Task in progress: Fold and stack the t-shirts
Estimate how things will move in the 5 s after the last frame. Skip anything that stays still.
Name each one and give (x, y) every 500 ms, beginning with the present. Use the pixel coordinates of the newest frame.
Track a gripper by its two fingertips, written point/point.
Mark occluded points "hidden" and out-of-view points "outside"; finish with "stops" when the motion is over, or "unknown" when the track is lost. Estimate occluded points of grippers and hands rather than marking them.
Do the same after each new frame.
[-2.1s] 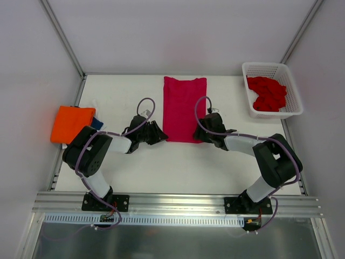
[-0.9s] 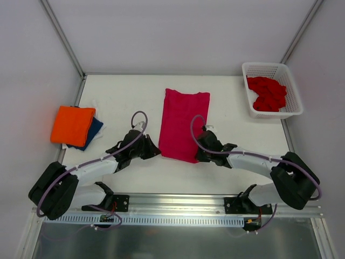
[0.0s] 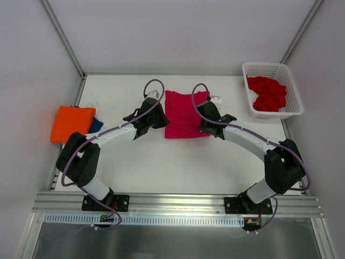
magenta t-shirt: (187, 115) (188, 106) (187, 102) (187, 101) (187, 100) (187, 103) (184, 116) (182, 126) stops
robot's left gripper: (167, 121)/(168, 121) (167, 98)/(168, 97) (162, 92)/(163, 92) (158, 90)/(173, 86) (174, 92)/(181, 92) (182, 103)/(182, 102) (177, 121)/(178, 121) (169, 128)/(173, 128) (156, 111)/(174, 110) (150, 117)/(166, 115) (152, 117)/(168, 115)
robot's right gripper: (206, 127)/(206, 127) (206, 99)/(206, 99) (198, 87)/(198, 87) (199, 91)/(212, 93) (198, 89)/(206, 89) (194, 102)/(194, 102) (191, 121)/(191, 121) (189, 133)/(191, 132) (199, 121)/(209, 120) (200, 128)/(209, 127) (198, 123)/(207, 123)

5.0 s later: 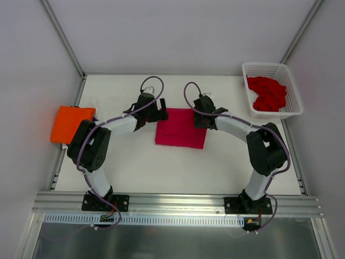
magenta t-shirt: (181, 128) (181, 128) (181, 128) (183, 129) (187, 128) (188, 130) stops
robot's left gripper: (152, 117)/(168, 115) (153, 117)/(169, 114) (158, 117)/(164, 115) (161, 116)/(162, 116) (163, 119)/(164, 119) (165, 118)/(166, 118) (166, 118)/(166, 118) (166, 119)/(166, 119) (167, 115)/(168, 115) (170, 115)/(170, 115) (174, 112)/(174, 112)
robot's right gripper: (198, 125)/(207, 124) (193, 116)/(202, 117) (196, 120)/(196, 120) (200, 119)/(200, 119) (202, 117)/(202, 117) (207, 122)/(207, 122) (203, 128)/(216, 129) (205, 131)/(219, 132) (198, 124)/(209, 125) (203, 121)/(214, 122) (203, 124)/(212, 125)

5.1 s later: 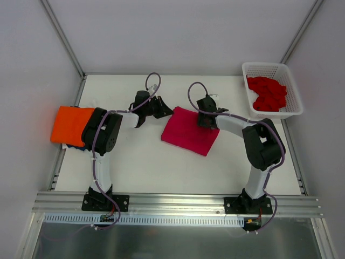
magenta t-shirt: (190, 131) (190, 131) (190, 131) (190, 131) (192, 132) (194, 136) (194, 140) (190, 140) stops
robot's left gripper: (174, 112)/(174, 112) (170, 114)/(176, 111) (170, 114)/(174, 112) (173, 112)/(173, 112) (173, 113)/(174, 112) (174, 114)/(175, 113) (175, 115)/(175, 115) (164, 121)/(171, 121) (169, 114)/(169, 114) (168, 132)/(169, 132) (167, 140)/(167, 140)
robot's right gripper: (202, 124)/(212, 125) (202, 123)/(212, 125) (202, 123)/(211, 124) (206, 123)/(206, 123) (207, 121)/(207, 121) (211, 128)/(211, 128) (210, 144)/(210, 144) (202, 141)/(221, 143) (209, 141)/(209, 141) (198, 143)/(198, 143) (198, 141)/(198, 141)

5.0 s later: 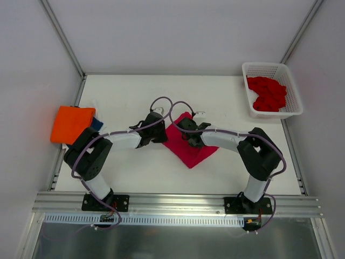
magenta t-shirt: (189, 140) (185, 134) (183, 132) (183, 132) (183, 132) (183, 132) (183, 132) (182, 132) (181, 132) (183, 132) (187, 133)
robot's left gripper: (167, 138)/(168, 138) (163, 148)/(163, 148) (161, 141)/(162, 141) (149, 123)/(165, 120) (155, 136)/(167, 131) (156, 137)/(167, 132) (159, 133)/(170, 129) (161, 132)/(171, 128) (165, 131)/(173, 127) (174, 132)/(182, 128) (181, 133)/(182, 133)
robot's right gripper: (199, 142)/(199, 142) (195, 131)/(195, 131) (194, 125)/(194, 125) (204, 111)/(223, 114) (200, 136)/(214, 140) (196, 135)/(209, 141) (193, 131)/(205, 137) (188, 129)/(200, 134) (185, 130)/(196, 135) stops

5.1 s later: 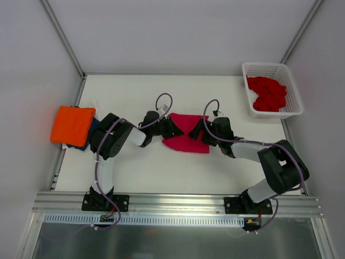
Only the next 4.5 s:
magenta t-shirt: (188, 133) (176, 133) (147, 132) (120, 126) (103, 120) (91, 116) (83, 117) (79, 115) (78, 119) (75, 121)
robot's left gripper: (183, 133)/(184, 133) (168, 131)/(170, 130) (137, 133)/(139, 132) (109, 123)/(111, 122) (97, 115)/(98, 114) (80, 114)/(81, 112) (69, 110)/(71, 109) (66, 113)/(67, 112) (55, 131)/(68, 117) (65, 101)/(83, 86)
robot's right gripper: (188, 134)/(201, 138) (199, 135)/(215, 139) (200, 137)/(216, 141) (200, 141)/(215, 143) (201, 143)/(216, 146) (202, 144)/(217, 146) (203, 147)/(219, 149) stops

